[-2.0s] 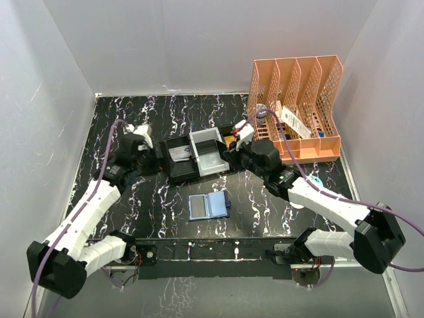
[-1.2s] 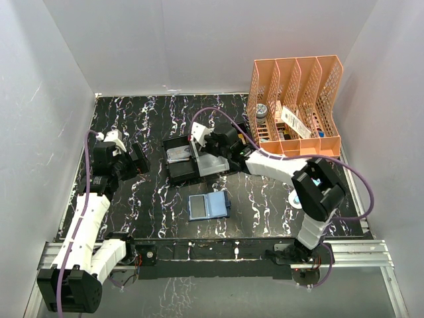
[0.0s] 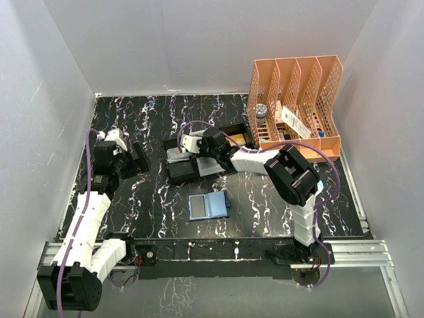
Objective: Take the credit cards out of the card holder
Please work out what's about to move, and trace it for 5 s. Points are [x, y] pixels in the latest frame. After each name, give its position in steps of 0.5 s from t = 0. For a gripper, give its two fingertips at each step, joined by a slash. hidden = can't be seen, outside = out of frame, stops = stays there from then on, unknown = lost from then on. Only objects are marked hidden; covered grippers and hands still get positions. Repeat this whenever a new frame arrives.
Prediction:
left gripper: [150, 170]/[138, 142] [151, 169]/[139, 142] [153, 168]/[140, 142] [153, 168]/[140, 142] [154, 168]/[141, 142] [163, 173]/[149, 147] [177, 182]/[161, 156] [189, 194]/[176, 167] [198, 204]/[188, 178] [197, 210]/[189, 185] [195, 210]/[188, 187]
right gripper: [198, 155]/[199, 151] [197, 157]/[199, 149] [195, 156]/[202, 135] [209, 141]/[202, 121] [204, 169]/[219, 147] [203, 186]/[220, 161] [201, 202]/[218, 175] [201, 203]/[217, 177] [201, 204]/[216, 178] [202, 203]/[216, 179] [203, 204]/[216, 184]

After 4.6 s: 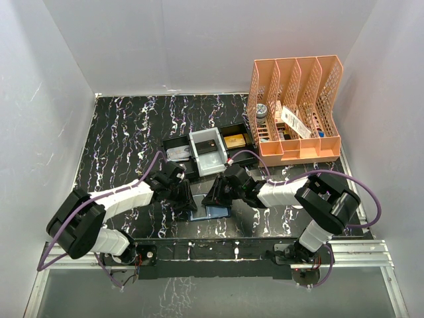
left gripper: [197, 210]/[189, 185] [194, 210]/[188, 187] [192, 211]/[187, 190] [191, 211]/[187, 193] [192, 211]/[188, 195] [193, 211]/[189, 195] [199, 202]/[195, 185] [201, 210]/[196, 192] stops
right gripper: [202, 203]/[217, 180] [204, 205]/[216, 185] [204, 206]/[215, 189] [203, 207]/[213, 193] [205, 207]/[213, 196] [209, 205]/[214, 198] stops

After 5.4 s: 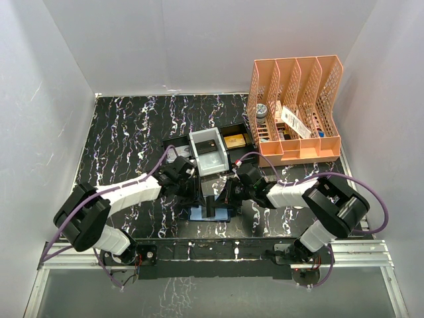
black credit card: [208, 207] [208, 207] [208, 207] [207, 207] [211, 204] [215, 200] [216, 198] [213, 200] [211, 200] hidden hidden
left gripper: [205, 205]/[199, 188] [205, 211]/[201, 193] [205, 211]/[201, 193] [205, 211]/[201, 193] [204, 210]/[199, 193] [202, 210]/[198, 192] [200, 205]/[197, 184] [183, 189]/[180, 165] [163, 176]/[156, 149] [160, 174]/[153, 147] [159, 174]/[149, 146]
right gripper: [215, 205]/[218, 198] [213, 206]/[217, 198] [211, 205]/[216, 197] [213, 203]/[216, 198] [216, 201]/[218, 197] [218, 199]/[220, 195] [218, 197]/[220, 193] [216, 198]/[218, 194] [218, 191]/[219, 188] [226, 174]/[228, 171] [213, 169]/[215, 165]

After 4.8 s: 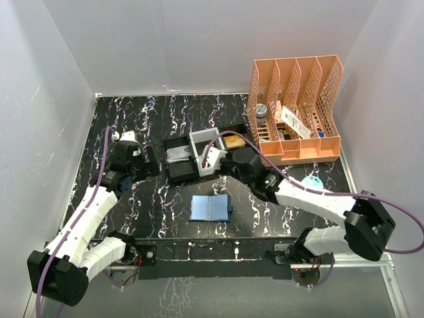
left gripper: [159, 174]/[150, 146] [158, 174]/[149, 146] [158, 174]/[148, 146] [158, 174]/[148, 146] [158, 174]/[148, 146] [158, 174]/[149, 146] [159, 174]/[150, 146] [159, 174]/[151, 146] [162, 176]/[154, 148] [181, 185]/[172, 157] [200, 201]/[190, 172]
right gripper: [216, 172]/[218, 168] [206, 162]/[208, 158] [199, 155]/[200, 152] [197, 156]/[198, 153] [196, 158]/[197, 154] [194, 158]/[198, 148] [202, 148]/[200, 132] [211, 151]/[208, 128] [213, 182]/[218, 154] [212, 199]/[220, 170] [211, 202]/[219, 174]

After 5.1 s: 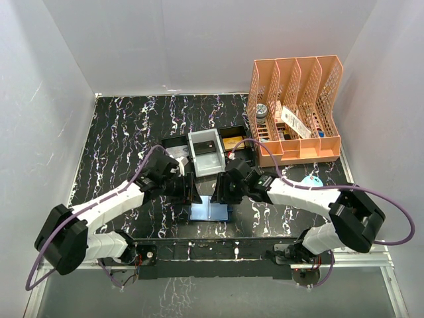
left gripper: [201, 203]/[191, 174] [200, 209]/[192, 182] [197, 212]/[191, 188] [200, 213]/[194, 192] [202, 213]/[198, 195] stops
right gripper: [211, 203]/[219, 174] [212, 209]/[220, 182] [211, 210]/[219, 184] [209, 210]/[217, 186] [212, 208]/[220, 183] [219, 208]/[225, 183] [225, 209]/[232, 185] [221, 211]/[229, 188] [218, 211]/[226, 188] [222, 209]/[229, 186] [225, 211]/[231, 187]

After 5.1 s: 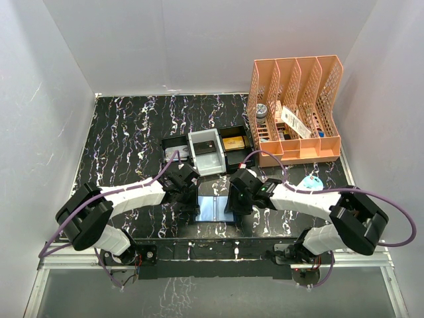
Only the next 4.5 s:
left gripper: [199, 213]/[197, 197] [199, 213]/[197, 197] [199, 213]/[197, 197] [200, 214]/[198, 198] [201, 213]/[201, 200] [203, 211]/[205, 202] [205, 209]/[209, 203] [203, 203]/[204, 183] [185, 186]/[183, 158] [159, 165]/[152, 135]
right gripper: [225, 212]/[231, 188] [226, 211]/[232, 187] [225, 212]/[231, 188] [221, 213]/[228, 190] [219, 212]/[227, 190] [218, 209]/[226, 188] [217, 207]/[225, 186] [220, 190]/[228, 165] [236, 171]/[244, 142] [253, 148]/[262, 120]

